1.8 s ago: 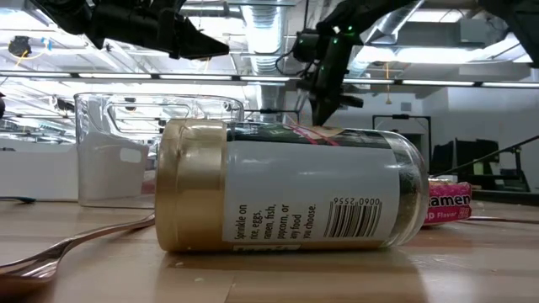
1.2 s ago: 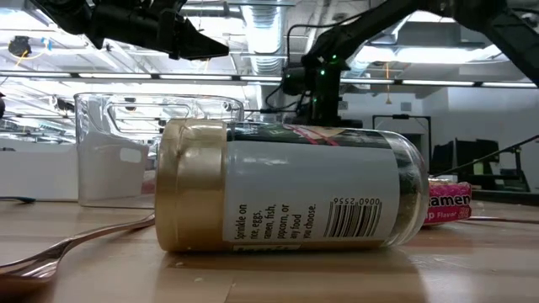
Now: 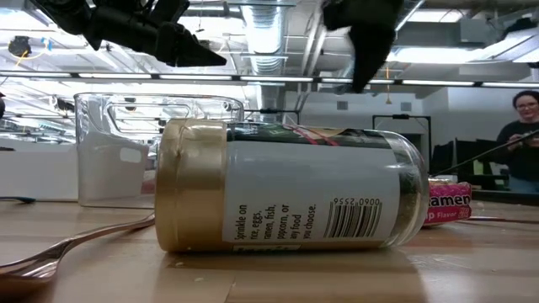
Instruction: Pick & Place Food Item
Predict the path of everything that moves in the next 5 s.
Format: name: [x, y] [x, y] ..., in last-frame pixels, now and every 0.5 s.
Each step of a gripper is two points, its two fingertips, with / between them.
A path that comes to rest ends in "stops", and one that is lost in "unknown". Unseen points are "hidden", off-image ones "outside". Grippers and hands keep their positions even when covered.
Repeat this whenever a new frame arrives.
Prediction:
pink ramen packet: [419, 203] [419, 203] [419, 203] [419, 202] [421, 201] [422, 199] [379, 150] [324, 89] [310, 114] [299, 133] hidden
robot's left gripper: [226, 63]/[225, 64] [227, 57]/[226, 58] [228, 52]/[227, 52] [229, 50]/[227, 51] [229, 49]/[228, 50] [229, 49]/[228, 49] [229, 49]/[228, 50] [225, 57]/[227, 58] [216, 44]/[219, 42] [209, 27]/[210, 23] [209, 27]/[210, 23]
robot's right gripper: [352, 91]/[356, 93] [376, 97]/[369, 104] [371, 123]/[358, 133] [371, 144]/[357, 153] [377, 176]/[363, 179] [376, 179]/[373, 179] [370, 155]/[370, 155] [325, 76]/[325, 76] [316, 91]/[316, 91] [308, 124]/[308, 124] [321, 137]/[321, 137]

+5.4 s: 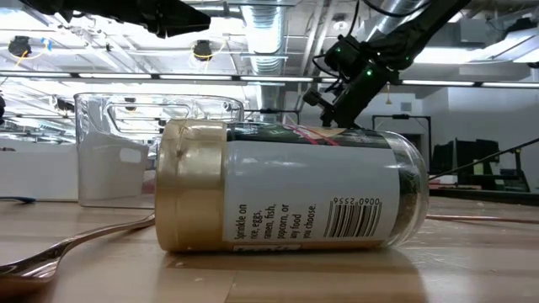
small glass spice jar: hidden hidden hidden hidden hidden hidden hidden hidden [351, 111] [344, 41] [344, 17]
robot's left gripper: [209, 27]/[210, 23] [209, 27]/[210, 23] [210, 24]/[210, 19] [210, 17]/[208, 11] [210, 14]/[208, 8] [210, 14]/[208, 8] [210, 14]/[208, 8] [210, 14]/[208, 8] [210, 11]/[207, 5] outside outside
robot's right gripper: [315, 143]/[315, 143] [311, 133]/[317, 137] [335, 103]/[344, 109] [389, 140]/[383, 135] [414, 174]/[398, 163] [402, 183]/[383, 173] [404, 206]/[384, 197] [396, 206]/[387, 200] [339, 137]/[336, 136] [323, 16]/[320, 26] outside

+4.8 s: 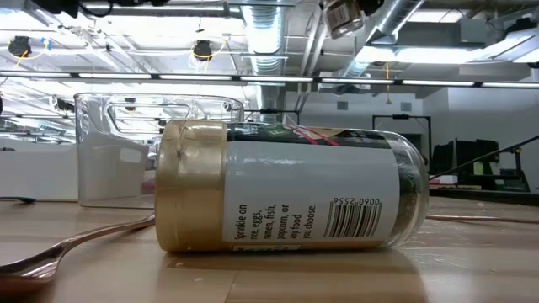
robot's right gripper: outside/[323, 3] outside outside outside outside outside outside outside outside stops

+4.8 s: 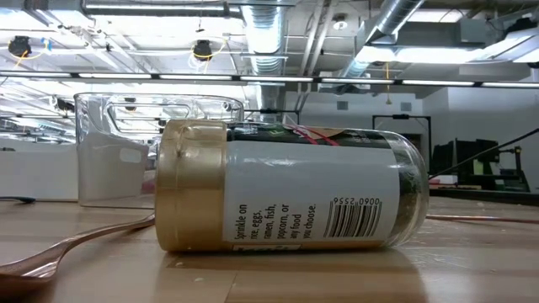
robot's left gripper: outside outside outside outside outside outside outside outside outside outside [220, 47]/[215, 54]

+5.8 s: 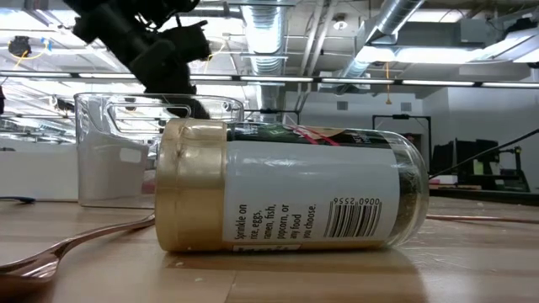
robot's left gripper: [211, 128]/[209, 125] [216, 132]/[214, 124] [224, 150]/[223, 144] [227, 151]/[227, 146] [237, 133]/[234, 128] [216, 25]/[182, 1] outside outside stops
robot's right gripper: outside outside outside outside outside outside outside outside [385, 36]/[325, 60] [375, 134]/[308, 132] [368, 181]/[306, 171]

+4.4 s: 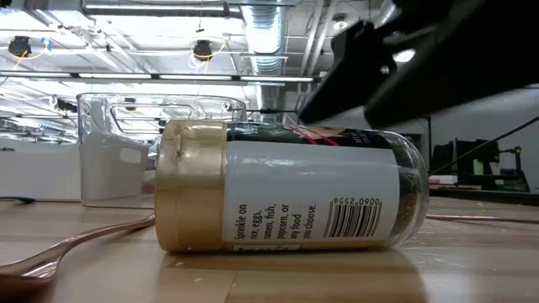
seasoning jar with gold lid: [291, 186] [288, 186] [285, 186] [285, 185] [312, 93] [339, 2] hidden hidden hidden hidden hidden
robot's right gripper: [369, 118]/[306, 120] [373, 181]/[308, 169] [372, 200]/[318, 190] [364, 198]/[322, 189] [387, 86]/[331, 108] outside outside outside outside outside outside

